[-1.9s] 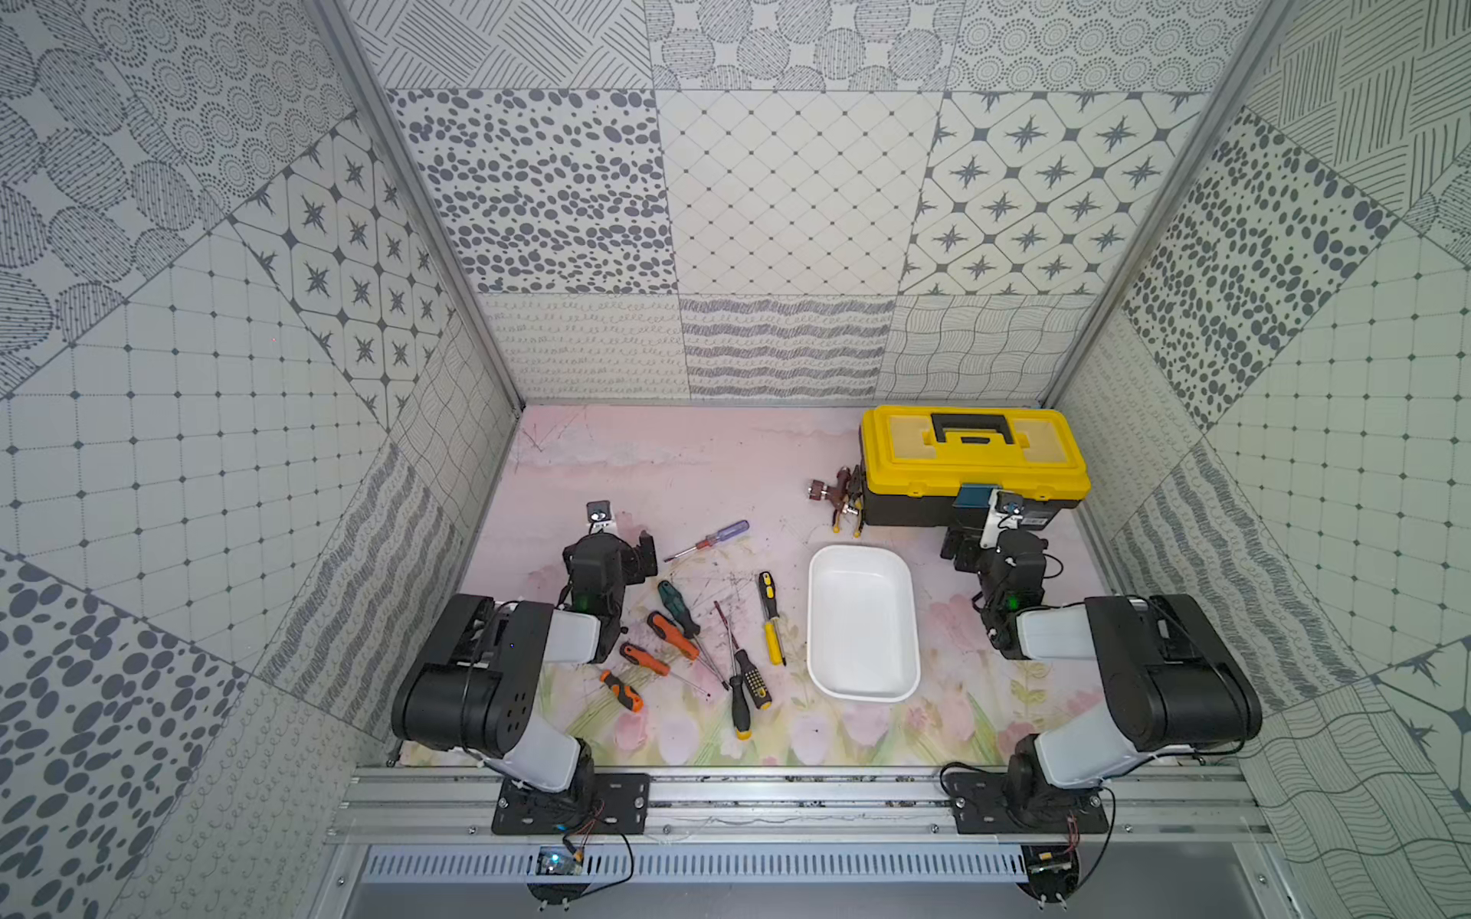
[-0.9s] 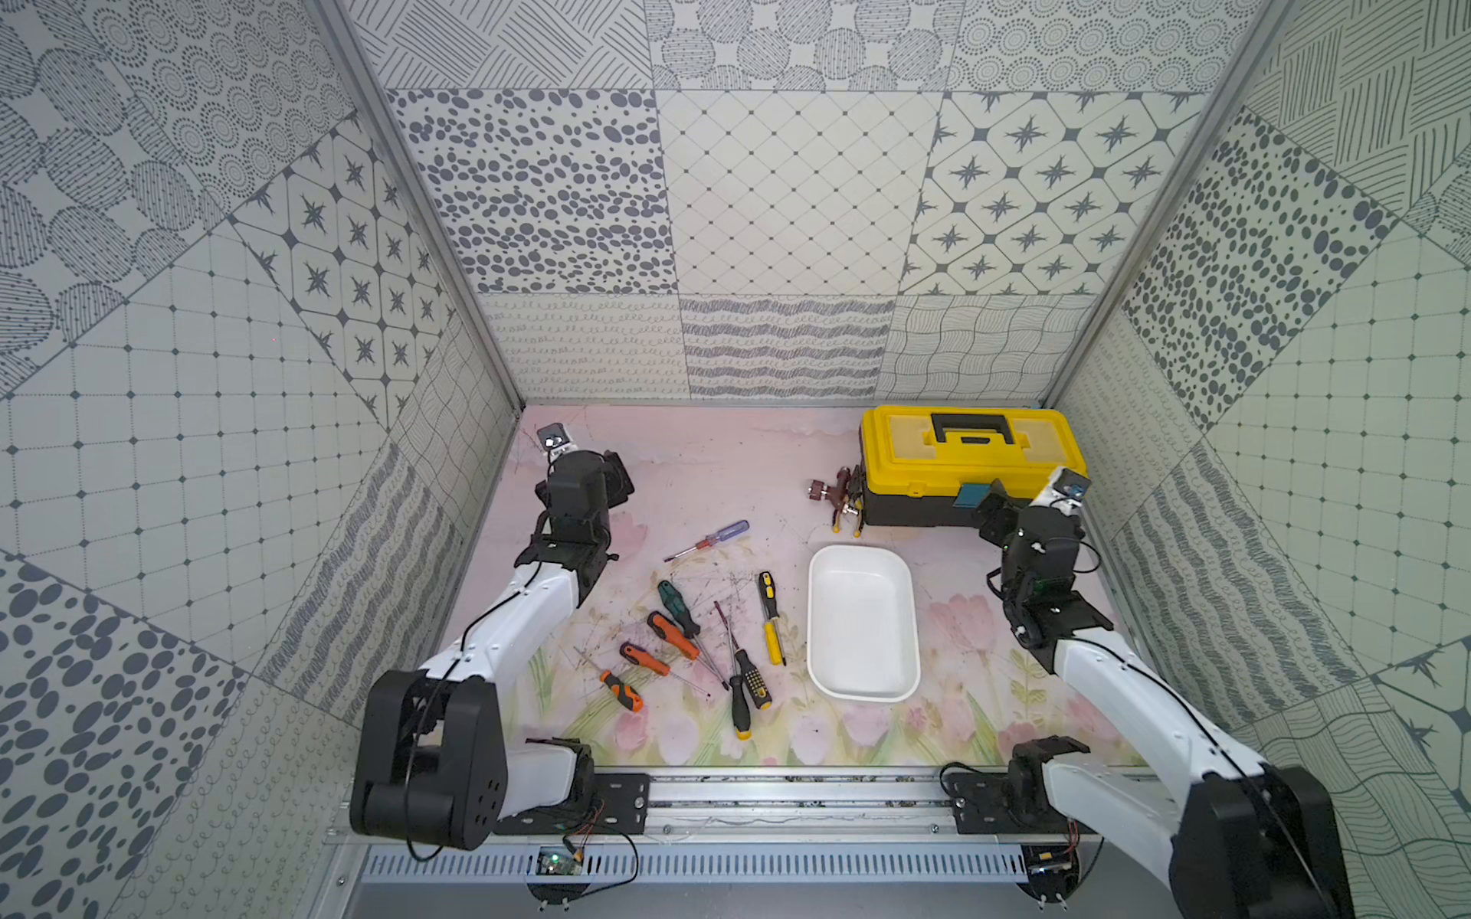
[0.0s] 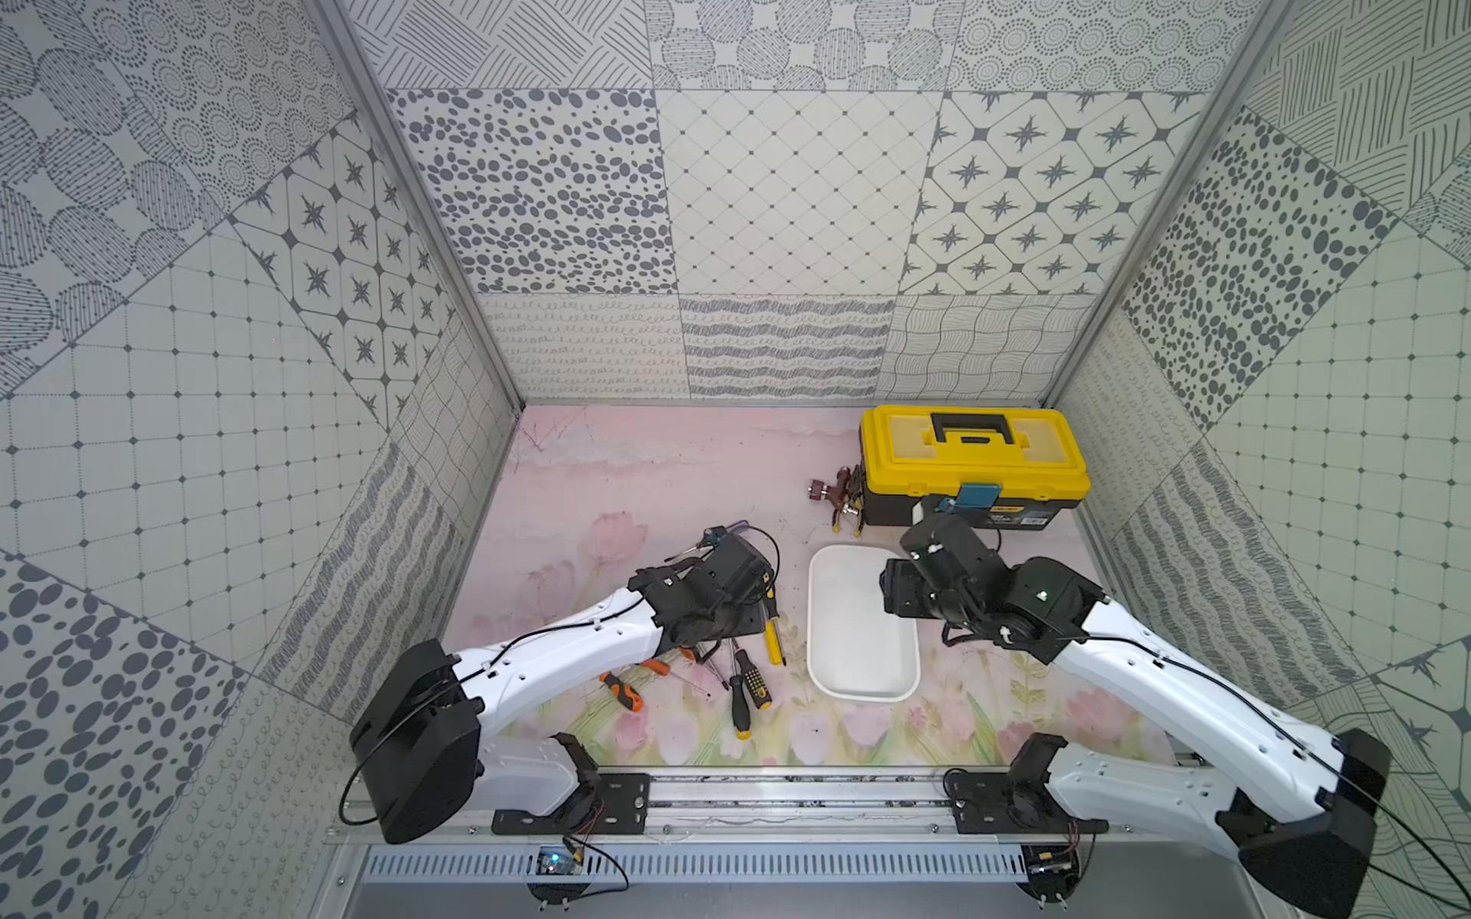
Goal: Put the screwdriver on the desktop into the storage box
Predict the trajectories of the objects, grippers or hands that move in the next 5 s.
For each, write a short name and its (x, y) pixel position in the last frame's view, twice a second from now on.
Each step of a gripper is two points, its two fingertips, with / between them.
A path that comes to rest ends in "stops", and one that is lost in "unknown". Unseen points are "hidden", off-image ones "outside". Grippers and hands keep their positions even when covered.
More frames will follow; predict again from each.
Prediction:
screwdriver with black, yellow-dotted handle: (745, 662) (745, 662) (745, 662) (745, 649) (758, 617) (771, 586) (783, 586) (795, 588) (791, 593) stops
robot's left gripper: (729, 616)/(760, 611) (670, 645)/(704, 632) (643, 651)/(678, 633) (641, 655)/(676, 636) (642, 653)/(679, 634) (691, 611)/(722, 594) (785, 614)/(810, 611) (796, 608)/(817, 608) (797, 607)/(813, 605) stops
robot's right gripper: (880, 580)/(921, 581) (743, 697)/(778, 677) (746, 692)/(771, 680) (752, 694)/(770, 686) (758, 670)/(775, 663) (767, 625)/(783, 620) (811, 631)/(823, 626) (792, 636)/(804, 631) (786, 648)/(798, 642) (786, 642)/(809, 626) (804, 654)/(807, 637)

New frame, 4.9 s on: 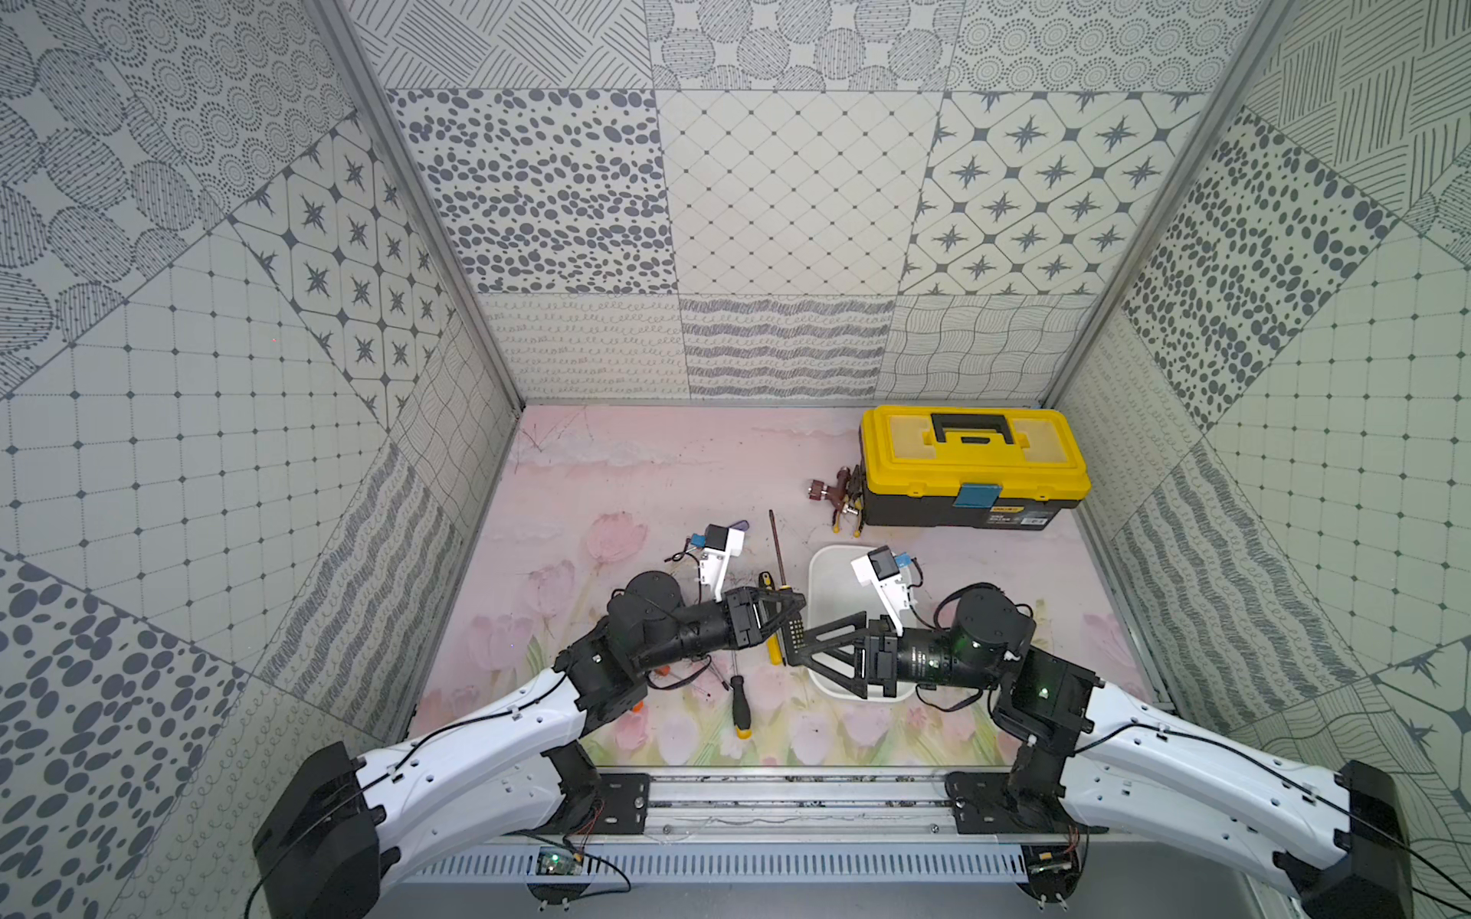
screwdriver with black, yellow-dotted handle: (786, 602) (786, 600) (788, 600) (791, 595) (784, 601) (782, 606) (783, 613) (786, 616) (805, 611) (875, 613) (878, 618)
robot's left gripper: (799, 603)/(804, 602) (802, 603)/(803, 604) (806, 603)/(807, 605) (801, 595)/(807, 598) (800, 593)/(807, 592) (797, 597)/(803, 595) (802, 607)/(807, 607) (807, 609)/(811, 609) (801, 604)/(823, 605) (785, 601)/(819, 601) (771, 618)/(807, 618)
robot's right gripper: (800, 653)/(805, 637) (805, 659)/(810, 646) (800, 663)/(798, 654) (795, 655)/(797, 650) (785, 652)/(800, 645) (799, 652)/(826, 636) (792, 666)/(810, 653) (789, 667)/(797, 659) (804, 655)/(813, 651) (870, 645)/(887, 647) (869, 647)/(887, 649)

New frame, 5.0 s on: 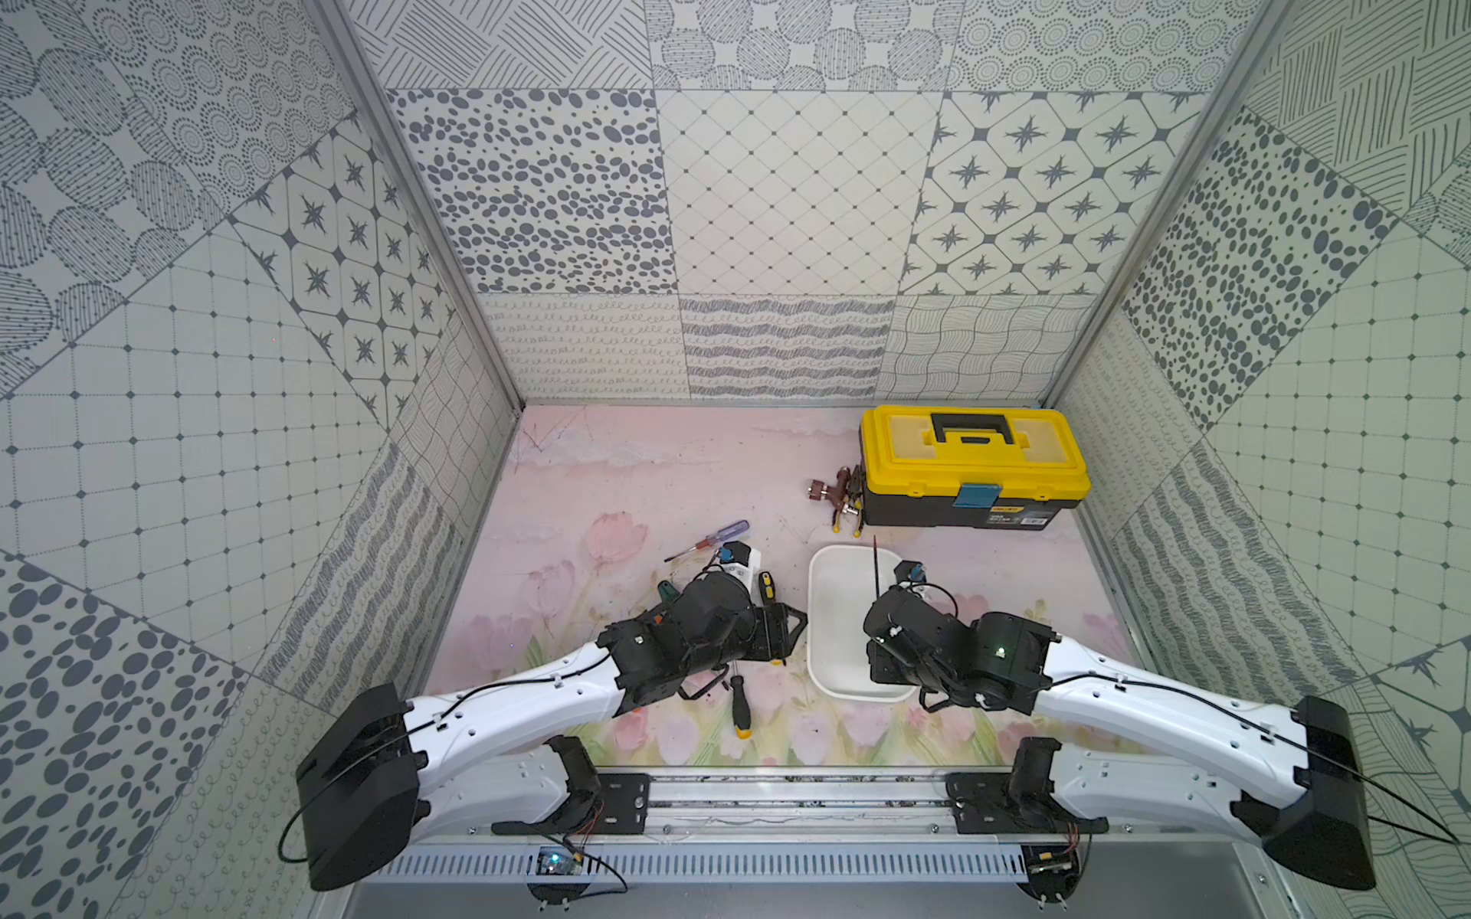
black screwdriver with orange end cap: (738, 685) (738, 685) (738, 685) (738, 685) (738, 685) (738, 685) (738, 685) (738, 685) (738, 685) (738, 685) (754, 643)
robot's left gripper: (770, 620)/(806, 620) (778, 643)/(811, 644) (794, 658)/(826, 661) (801, 663)/(832, 667) (807, 668)/(838, 673) (813, 669)/(843, 674) (741, 612)/(775, 610) (718, 645)/(741, 643) (725, 695)/(746, 696) (733, 699)/(747, 699) (748, 643)/(761, 641)
robot's right gripper: (870, 648)/(888, 649) (877, 653)/(895, 655) (880, 659)/(899, 660) (859, 653)/(911, 654) (882, 632)/(934, 640) (884, 633)/(914, 635) (875, 640)/(877, 640) (867, 642)/(870, 642) (859, 645)/(866, 645) (858, 647)/(865, 646) (816, 647)/(846, 642)

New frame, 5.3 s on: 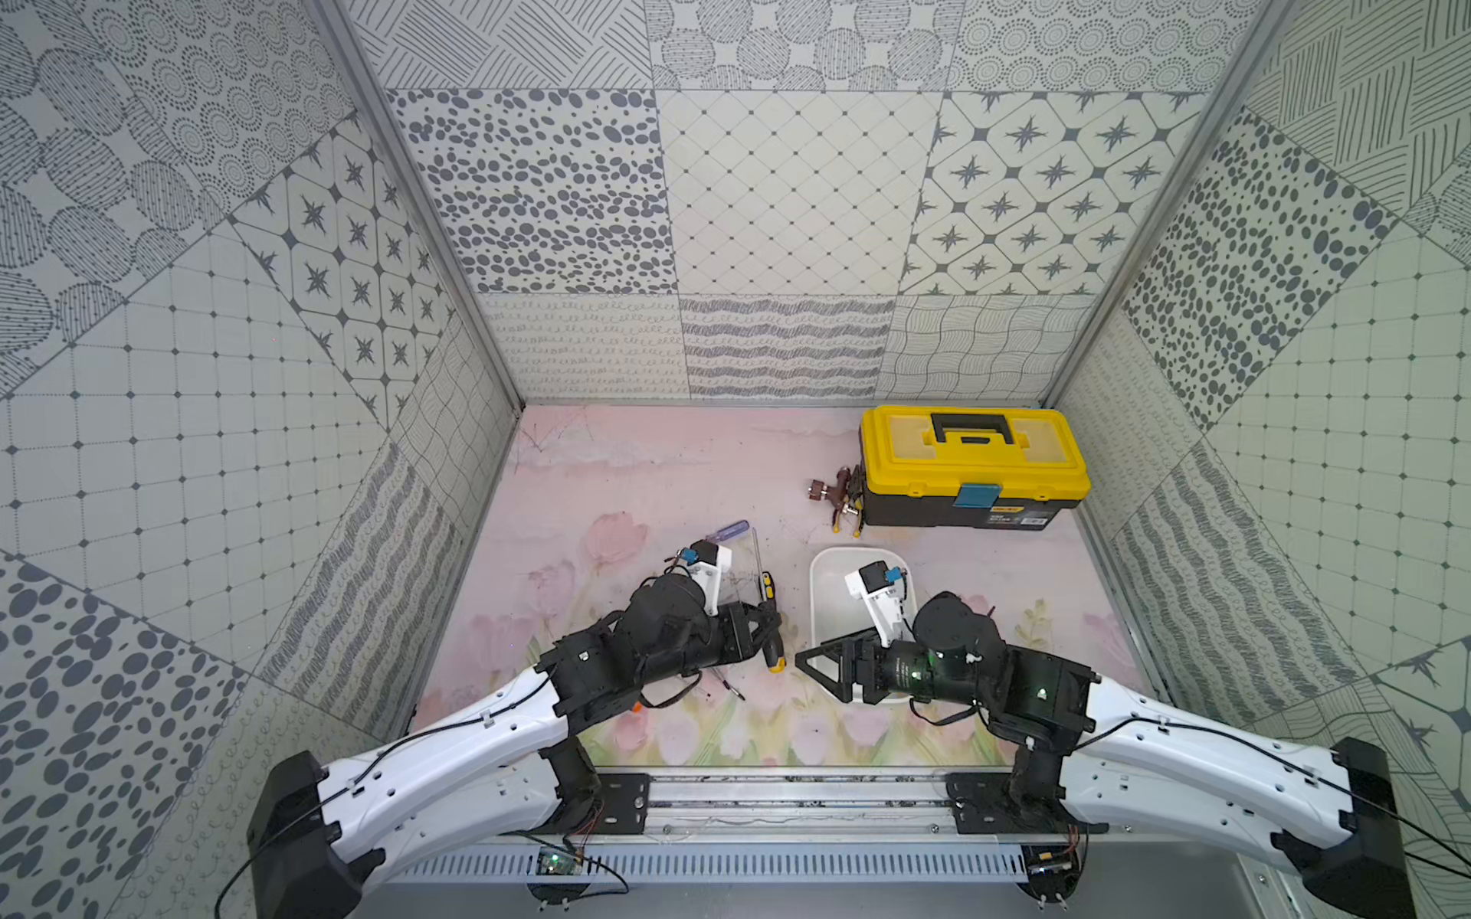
black screwdriver with orange end cap: (765, 611) (795, 608) (806, 603) (807, 600) (809, 606) (810, 617) (807, 628) (795, 634) (795, 633) (795, 632) (826, 616)
robot's left gripper: (769, 622)/(779, 619) (804, 617)/(809, 615) (812, 612)/(814, 611) (812, 612)/(814, 611) (801, 596)/(820, 591) (795, 619)/(818, 613) (809, 618)/(818, 616) (798, 629)/(805, 627) (800, 624)/(805, 624) (799, 621)/(804, 621) (789, 610)/(811, 607)

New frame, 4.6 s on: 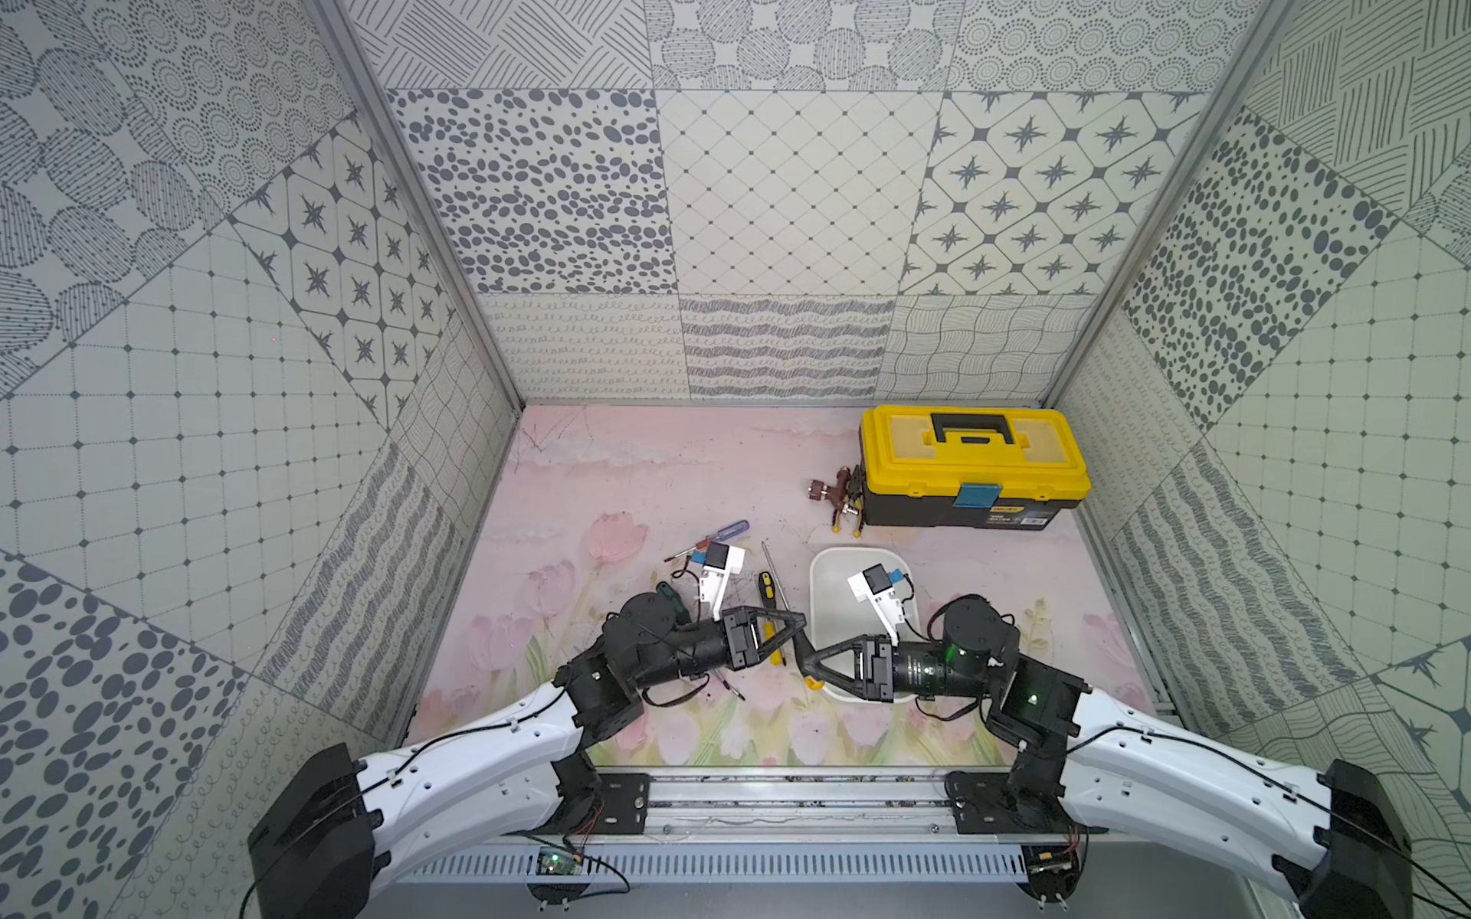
black screwdriver with orange end cap: (795, 632) (834, 613) (864, 634) (861, 639) stops
black screwdriver with yellow stripe: (770, 611) (770, 611) (770, 611) (770, 611) (770, 611) (770, 611) (770, 611) (768, 611) (760, 608) (780, 613) (801, 617)
robot's left gripper: (800, 621)/(804, 621) (785, 609)/(809, 604) (769, 616)/(796, 609) (764, 625)/(790, 620) (761, 623)/(788, 617) (776, 593)/(798, 589) (763, 585)/(786, 581) (759, 590)/(774, 587) (744, 588)/(760, 585) (766, 590)/(779, 585) (799, 584)/(806, 580)
robot's right gripper: (804, 665)/(807, 663) (829, 640)/(841, 641) (866, 666)/(883, 666) (869, 664)/(886, 665) (858, 658)/(883, 658) (849, 654)/(857, 654) (850, 652)/(858, 651) (851, 652)/(858, 652) (851, 652)/(858, 652) (802, 659)/(827, 654) (798, 651)/(802, 650)

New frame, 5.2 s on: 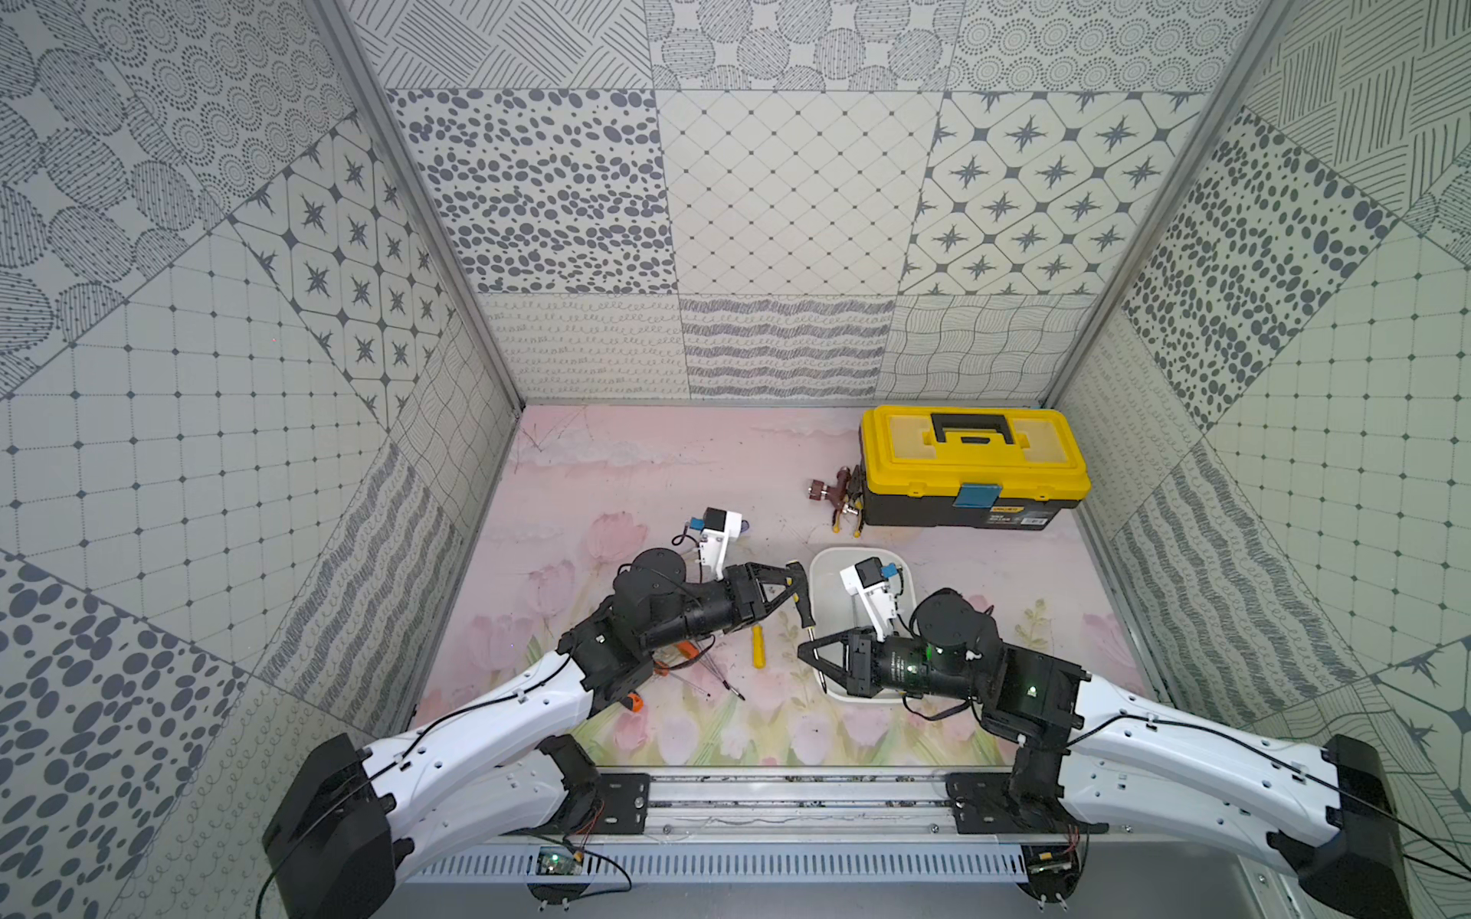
black screwdriver with yellow stripe: (804, 616) (823, 625) (820, 630) (819, 634) (823, 635) (826, 636) (829, 638) (827, 640) (839, 633) (862, 621) (875, 620)
robot's left gripper: (797, 584)/(805, 578) (802, 595)/(827, 585) (811, 600)/(822, 596) (805, 606)/(817, 602) (807, 608)/(817, 603) (819, 604)/(826, 600) (823, 605)/(829, 602) (824, 608)/(830, 605) (808, 602)/(829, 594) (788, 611)/(814, 605) (770, 612)/(800, 607)
robot's right gripper: (800, 649)/(802, 648) (818, 654)/(822, 653) (819, 662)/(823, 660) (814, 651)/(846, 641) (827, 644)/(856, 641) (824, 643)/(842, 641) (823, 642)/(834, 640) (822, 642)/(826, 642) (835, 645)/(840, 645) (863, 626)/(871, 628) (872, 621)/(881, 623)

